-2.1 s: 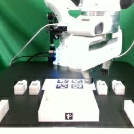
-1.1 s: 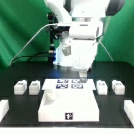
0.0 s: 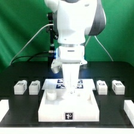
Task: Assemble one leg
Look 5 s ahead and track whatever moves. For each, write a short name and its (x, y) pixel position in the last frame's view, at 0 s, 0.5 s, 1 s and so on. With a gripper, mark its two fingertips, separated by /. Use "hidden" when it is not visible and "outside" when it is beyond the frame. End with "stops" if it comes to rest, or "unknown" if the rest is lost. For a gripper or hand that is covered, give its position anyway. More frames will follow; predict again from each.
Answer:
white square tabletop: (69, 105) (68, 105) (67, 105) (66, 104) (75, 108) (90, 113) (101, 115) stops
gripper: (71, 94)/(71, 86) (68, 95)/(69, 90) (69, 92)/(69, 92) (69, 92)/(69, 92) (73, 95)/(73, 94) (90, 101)/(90, 101) (97, 103)/(97, 103) (98, 104)/(97, 102) (98, 108)/(96, 99) (98, 108)/(96, 98) (99, 100)/(102, 91)

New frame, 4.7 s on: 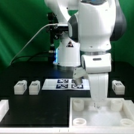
white table leg with tags: (118, 87) (118, 87) (118, 87) (118, 87) (118, 87) (118, 87) (119, 87) (119, 87) (120, 87) (120, 87) (120, 84)
gripper: (98, 108)/(96, 98) (107, 93)/(112, 86) (108, 91)/(124, 86) (111, 91)/(130, 88) (113, 84)/(132, 83) (113, 84)/(132, 83) (114, 86)/(132, 86) (113, 89)/(131, 88) (118, 89)/(126, 89) stops

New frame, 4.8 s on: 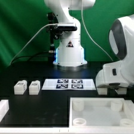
white table leg with tags: (120, 87) (121, 80) (122, 73) (108, 67) (118, 74) (125, 89) (127, 98) (128, 104) (129, 108) (129, 109) (129, 110)
gripper: (118, 89)/(126, 89) (117, 76)/(126, 76) (118, 69)/(128, 68) (100, 57)/(112, 56) (109, 65)/(120, 65) (119, 81)/(132, 79) (120, 90)/(133, 88) (121, 95)/(133, 94) (121, 101)/(133, 99) (116, 103)/outside (114, 104)/outside

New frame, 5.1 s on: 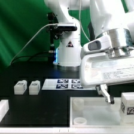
white table leg with tags: (129, 110) (129, 110) (129, 110) (129, 110) (129, 110) (129, 109) (128, 109) (126, 109) (128, 110) stops
gripper: (114, 104)/outside (113, 104)/outside (114, 96)/outside (117, 104)/outside (117, 107)/outside (124, 106)/outside (121, 104)/outside (118, 102)/(129, 104) (125, 101)/(129, 105) (123, 100)/outside (118, 101)/outside

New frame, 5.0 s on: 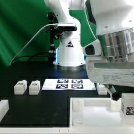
gripper: (118, 101)/outside (122, 102)/outside (125, 101)/outside (133, 101)/outside (126, 101)/outside (119, 102)/outside (119, 104)/outside (122, 104)/(133, 107) (129, 103)/(131, 108) (127, 100)/outside (122, 101)/outside

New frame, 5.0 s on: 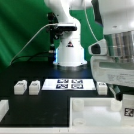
gripper: (122, 101)/outside (118, 106)/outside (124, 105)/outside (127, 106)/(131, 110) (129, 105)/(133, 110) (120, 104)/outside (113, 109)/outside (120, 109)/outside (123, 108)/(133, 112) (129, 107)/(130, 113) (131, 105)/(130, 115)

